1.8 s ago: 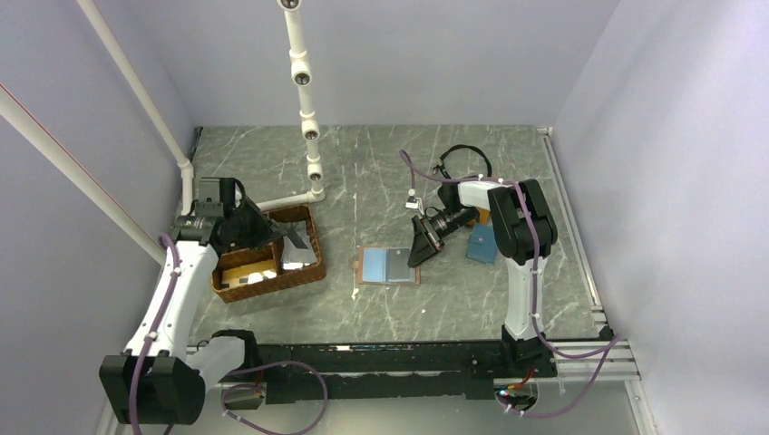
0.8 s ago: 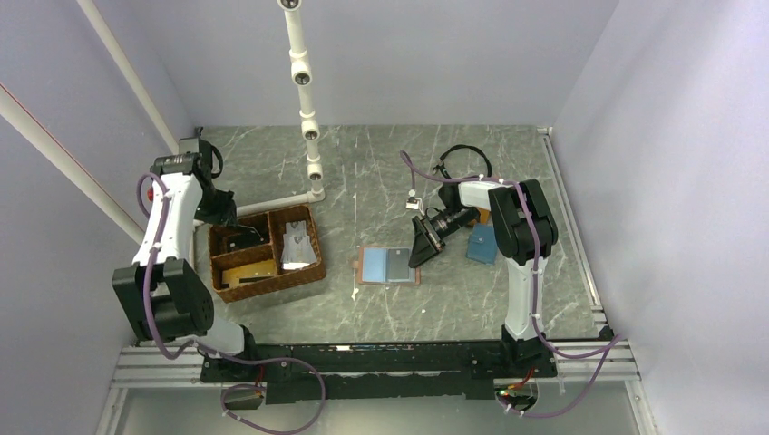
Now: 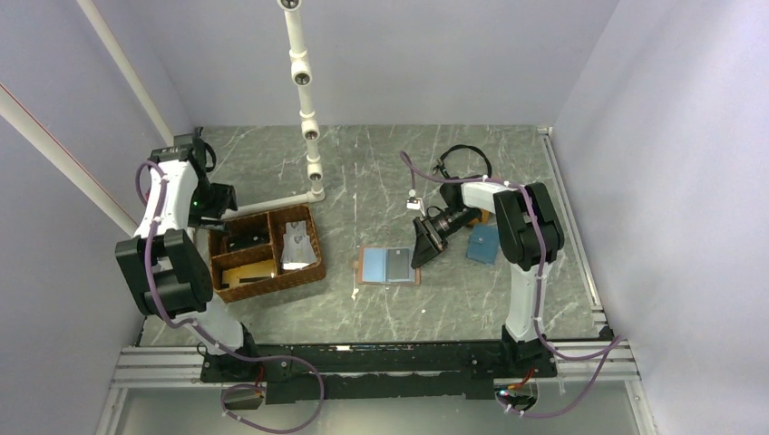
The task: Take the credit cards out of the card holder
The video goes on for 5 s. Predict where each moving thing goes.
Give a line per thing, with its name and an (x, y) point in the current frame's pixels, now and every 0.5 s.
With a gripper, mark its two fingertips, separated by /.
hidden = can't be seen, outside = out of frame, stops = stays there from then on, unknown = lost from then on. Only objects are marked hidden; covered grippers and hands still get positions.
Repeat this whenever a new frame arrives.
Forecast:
robot's left gripper: (229, 233)/(234, 212) (244, 236)/(258, 201) (269, 218)/(280, 189) (290, 224)/(304, 204) (307, 241)/(324, 229) (316, 250)/(335, 242) (343, 259)/(368, 256) (352, 235)/(378, 234) (347, 239)/(372, 235) (357, 243)/(379, 238) (362, 242)/(382, 236)
robot's right gripper: (412, 266)/(415, 265) (414, 265)/(417, 262) (417, 263)/(420, 258) (423, 259)/(426, 251) (457, 251)/(465, 241) (461, 238)/(470, 229) (460, 244)/(468, 232) (460, 255)/(465, 240) stops

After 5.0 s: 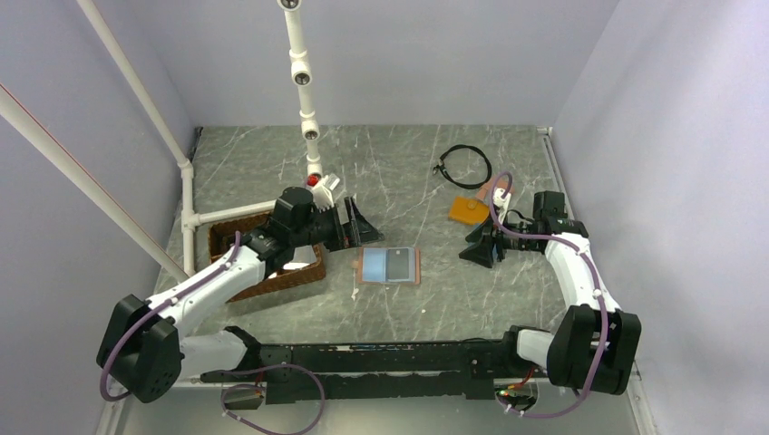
robot's left gripper: (362, 242)/(383, 236) (366, 241)/(387, 235) (369, 238)/(390, 233) (370, 238)/(391, 233) (372, 240)/(393, 235) (376, 244)/(397, 240) (380, 248)/(401, 245) (383, 250)/(404, 247) (383, 250)/(405, 247) (382, 252)/(405, 249) (376, 266)/(401, 262)
robot's right gripper: (460, 254)/(466, 239) (459, 254)/(465, 239) (458, 254)/(463, 239) (458, 254)/(463, 238) (456, 254)/(462, 238) (455, 254)/(461, 239) (453, 255)/(458, 240) (451, 257)/(456, 242) (450, 258)/(455, 243) (443, 263)/(447, 247) (427, 263)/(431, 253)

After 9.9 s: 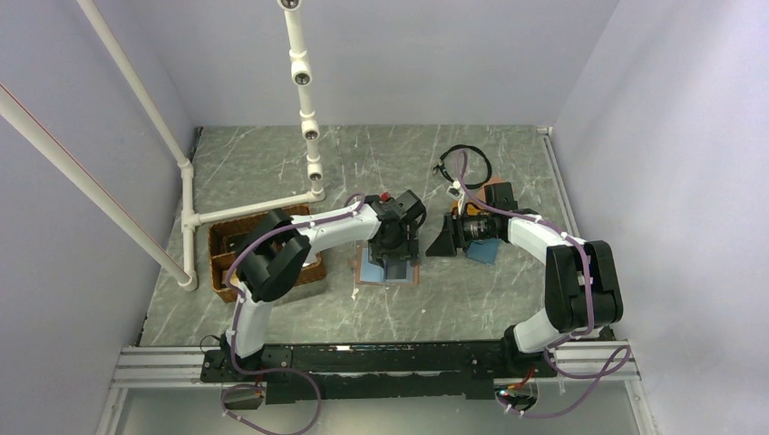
brown card holder with blue sleeves: (387, 266) (387, 266) (387, 266) (387, 266) (387, 266) (387, 266) (387, 266) (386, 266) (386, 266) (392, 260) (399, 249)
dark grey credit card with black stripe: (396, 264) (396, 264) (396, 264) (396, 264) (396, 264) (394, 264) (387, 265) (382, 265) (382, 265) (388, 257) (397, 245)
robot's left gripper: (384, 266)/(411, 264) (386, 265)/(414, 263) (383, 266)/(413, 265) (383, 265)/(413, 264) (383, 265)/(413, 264) (383, 265)/(408, 265) (382, 266)/(400, 263) (377, 264)/(394, 257) (377, 262)/(379, 261) (382, 258)/(382, 258) (398, 243)/(398, 243)
robot's right gripper: (427, 252)/(433, 247) (427, 252)/(433, 247) (427, 252)/(433, 247) (427, 252)/(433, 247) (427, 252)/(433, 247) (427, 252)/(433, 247) (425, 252)/(430, 248) (416, 253)/(420, 250) (411, 259)/(415, 255) (406, 257)/(407, 258) (405, 253)/(407, 254)

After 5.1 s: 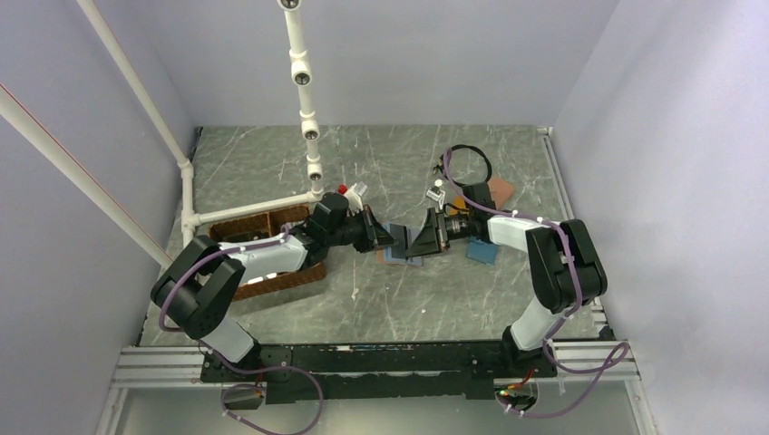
brown card holder with blue sleeves: (401, 246) (402, 244) (404, 243) (406, 243) (407, 244) (404, 246) (398, 251) (384, 268) stops
dark grey credit card with black stripe: (399, 242) (402, 238) (402, 237) (404, 238) (405, 240) (407, 243) (411, 247) (416, 251) (418, 251) (414, 257) (413, 263)
robot's left gripper: (398, 242)/(398, 242) (403, 240)/(403, 240) (402, 238)/(402, 238) (404, 239)/(404, 239) (401, 242)/(402, 241) (396, 244)/(396, 244) (389, 248)/(389, 248) (371, 265)/(373, 264) (352, 242)/(375, 235) (377, 247)/(395, 242) (407, 252)/(409, 251)
robot's right gripper: (406, 252)/(409, 253) (406, 250)/(407, 253) (411, 242)/(412, 245) (412, 242)/(412, 243) (413, 244)/(413, 244) (415, 248)/(415, 248) (417, 250)/(417, 250) (424, 256)/(424, 256) (427, 255)/(427, 255) (423, 262)/(423, 262) (421, 266)/(421, 266)

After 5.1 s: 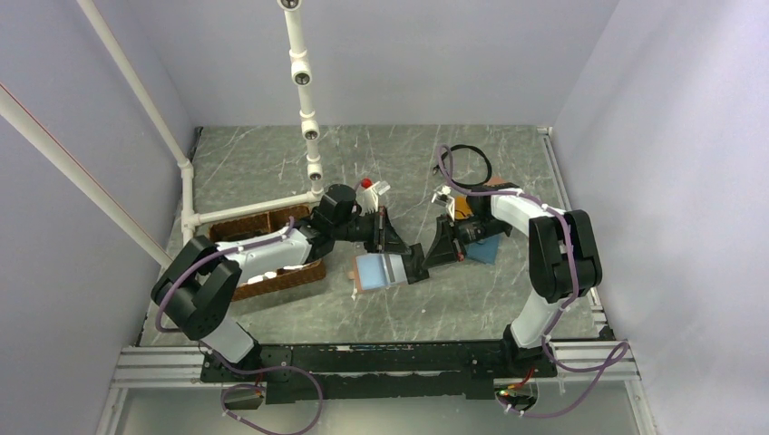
dark grey credit card with black stripe: (415, 263) (363, 258) (266, 254) (256, 242) hidden hidden hidden hidden hidden (243, 240) (243, 240)
robot's left gripper: (411, 252)/(411, 252) (357, 247)/(357, 247) (258, 243)/(258, 243) (240, 242)/(240, 242) (248, 234)/(248, 234) (247, 244)/(248, 245) (243, 224)/(266, 233) (284, 226)/(316, 219) (342, 232)/(364, 222) (371, 257)/(389, 249) (374, 265)/(388, 258)
robot's right gripper: (422, 266)/(422, 266) (423, 265)/(420, 258) (426, 263)/(424, 256) (427, 263)/(425, 256) (428, 263)/(425, 255) (428, 263)/(426, 255) (429, 263)/(427, 255) (435, 261)/(435, 249) (423, 253)/(427, 240) (413, 255)/(418, 244) (405, 257)/(409, 250)

